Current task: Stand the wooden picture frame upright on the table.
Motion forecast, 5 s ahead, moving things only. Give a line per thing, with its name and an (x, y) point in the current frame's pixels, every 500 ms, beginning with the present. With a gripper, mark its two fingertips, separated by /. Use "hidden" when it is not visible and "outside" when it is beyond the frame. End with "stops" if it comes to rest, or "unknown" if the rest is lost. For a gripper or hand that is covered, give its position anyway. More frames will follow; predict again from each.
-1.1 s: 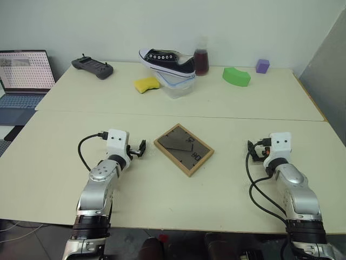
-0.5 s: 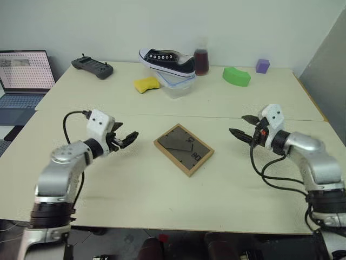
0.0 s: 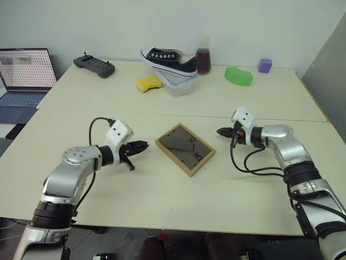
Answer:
wooden picture frame: (184, 149) (185, 151) (186, 152) (187, 153) (185, 153) (178, 152) (179, 147) (177, 135) (175, 125) (172, 130) (174, 138)
left gripper: (149, 145)/(147, 142) (156, 152)/(154, 150) (160, 157)/(159, 155) (159, 161)/(158, 160) (165, 161)/(163, 163) (181, 162)/(179, 166) (181, 161)/(179, 163) (180, 151)/(178, 153) (179, 143)/(177, 146) (176, 147)/(174, 150) (174, 153)/(171, 155)
right gripper: (217, 132)/(218, 130) (217, 138)/(218, 136) (220, 144)/(221, 142) (220, 148)/(221, 146) (205, 152)/(206, 151) (196, 150)/(197, 148) (204, 128)/(206, 126) (191, 117)/(197, 108) (171, 125)/(182, 107) (190, 140)/(198, 118) (214, 131)/(219, 106)

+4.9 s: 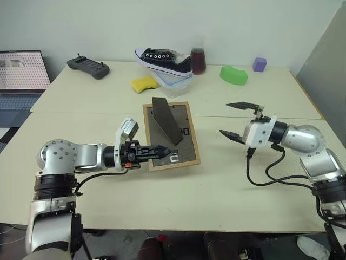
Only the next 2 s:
wooden picture frame: (171, 136) (186, 147) (189, 146) (190, 142) (181, 118)
left gripper: (171, 151)/(169, 153) (184, 162)/(181, 164) (186, 161)/(183, 164) (164, 144)/(161, 146) (163, 145)/(147, 135)
right gripper: (220, 131)/(226, 105) (192, 133)/(191, 111) (191, 123)/(190, 119) (197, 131)/(197, 127) (180, 140)/(182, 138)

